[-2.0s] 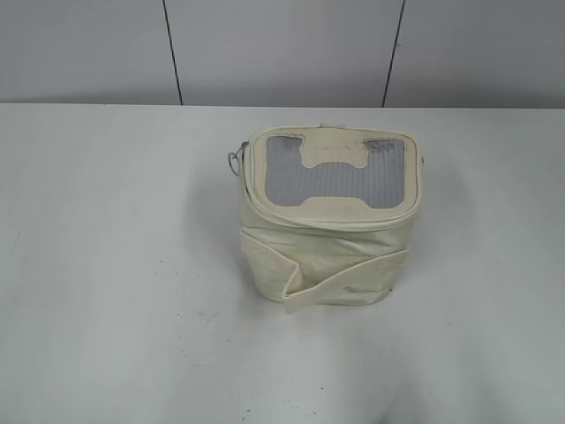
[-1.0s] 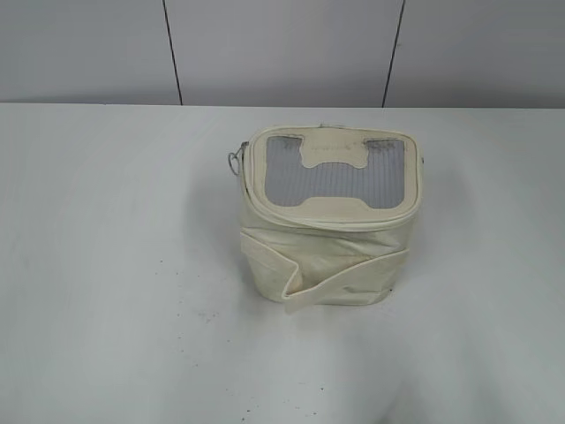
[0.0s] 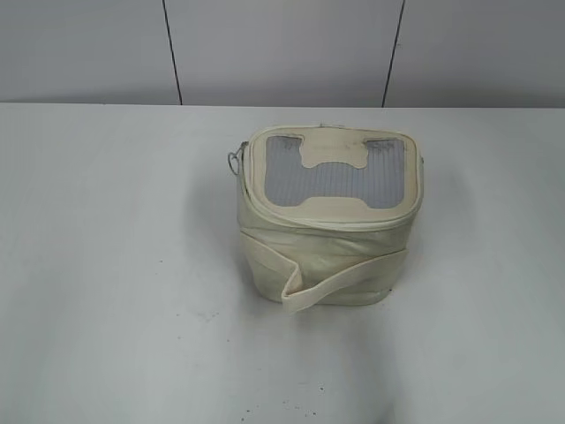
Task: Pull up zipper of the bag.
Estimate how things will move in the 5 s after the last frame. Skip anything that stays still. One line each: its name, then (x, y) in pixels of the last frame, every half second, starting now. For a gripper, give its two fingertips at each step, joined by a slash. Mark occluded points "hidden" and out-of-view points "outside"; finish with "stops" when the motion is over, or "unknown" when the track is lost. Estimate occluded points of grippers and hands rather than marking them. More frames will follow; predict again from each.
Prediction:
metal ring zipper pull: (236, 159) (236, 159) (236, 159) (236, 159) (234, 156) (231, 151) (231, 151) (231, 152) (230, 153) (225, 154) (223, 168)
robot's left gripper: outside (66, 130)/(84, 124) (132, 129)/(148, 122) (180, 142)/(195, 138) (193, 148)/(208, 146) (187, 134)/(204, 145) (208, 126)/(216, 155) (233, 122)/(236, 156) (238, 152)/(238, 167) (229, 169)/(229, 169) (223, 193)/(223, 193)
robot's right gripper: outside (444, 97)/(478, 73) (298, 63)/(320, 49) (267, 141)/(285, 123) (286, 142)/(300, 129) (286, 142)/(288, 140) (287, 142)/(288, 141) (287, 142)/(288, 141) (287, 142)/(288, 141) (286, 142)/(287, 141) (280, 143)/(281, 142)

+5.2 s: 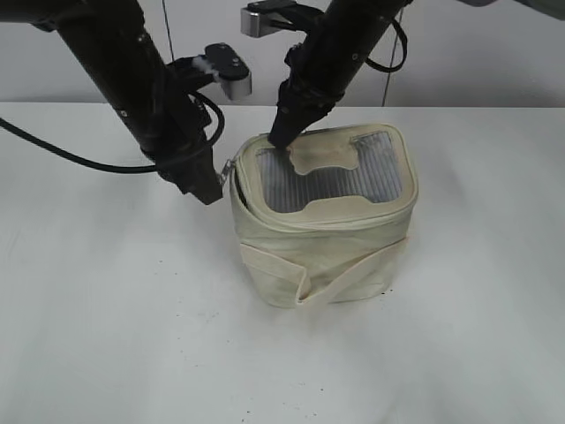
cream fabric bag with mesh lid: (323, 214) (323, 213) (324, 212) (327, 210) (335, 203) (328, 200) (310, 194) stops
metal ring zipper pull: (222, 174) (222, 184) (231, 219) (284, 232) (350, 227) (316, 216) (235, 186) (298, 215) (315, 226) (313, 228) (314, 232)
robot's left gripper: (217, 204)/(217, 205) (213, 203)/(213, 203) (215, 257)/(215, 257) (290, 282)/(290, 282) (368, 249)/(368, 249) (303, 247)/(303, 247) (222, 194)/(223, 194) (306, 235)/(306, 235) (341, 257)/(341, 257) (244, 167)/(276, 179) (196, 83)/(230, 91)
robot's right gripper: (279, 145)/(280, 144) (279, 138)/(280, 137) (282, 135)/(283, 134) (282, 135)/(283, 134) (285, 134)/(286, 133) (278, 131)/(279, 131) (266, 116)/(267, 115) (265, 116)/(267, 115) (266, 118)/(267, 117) (260, 121)/(293, 116) (340, 78)/(378, 77)

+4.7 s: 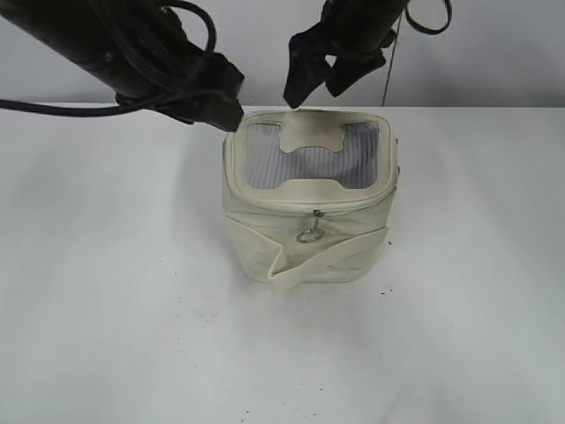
metal ring zipper pull: (312, 229) (315, 234) (316, 234) (316, 235) (320, 236) (321, 237) (320, 238) (320, 238) (320, 239) (318, 239) (315, 239)
metal ring zipper pull: (398, 171) hidden hidden hidden hidden hidden hidden (407, 158) (411, 175) (376, 206) (325, 236)
robot's left gripper: (204, 116)/(241, 124) (224, 55)/(255, 65) (304, 56)/(329, 66) (344, 111)/(364, 122) (354, 133)/(357, 135) stops
robot's right gripper: (288, 106)/(325, 99) (378, 70)/(418, 71) (431, 131)/(474, 128) (444, 171)/(487, 167) (436, 201)/(473, 193) (398, 205)/(426, 190) (376, 182)/(394, 170) (392, 170)/(392, 170) (413, 189)/(413, 189) (424, 236)/(424, 236) (302, 262)/(302, 262)

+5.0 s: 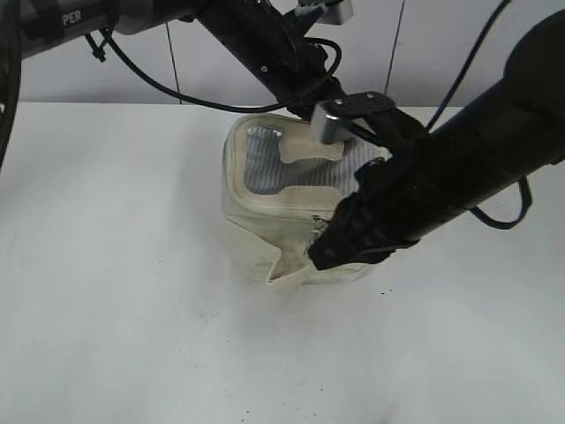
metal ring zipper pull: (315, 238) (307, 241) (303, 243) stops
robot's left gripper: (353, 136)/(356, 137) (350, 138)/(353, 139) (298, 83)/(316, 95) outside outside outside stops
robot's right gripper: (311, 265)/(311, 265) (282, 269)/(312, 260) (369, 192)/(427, 189) (554, 189)/outside outside outside outside stops

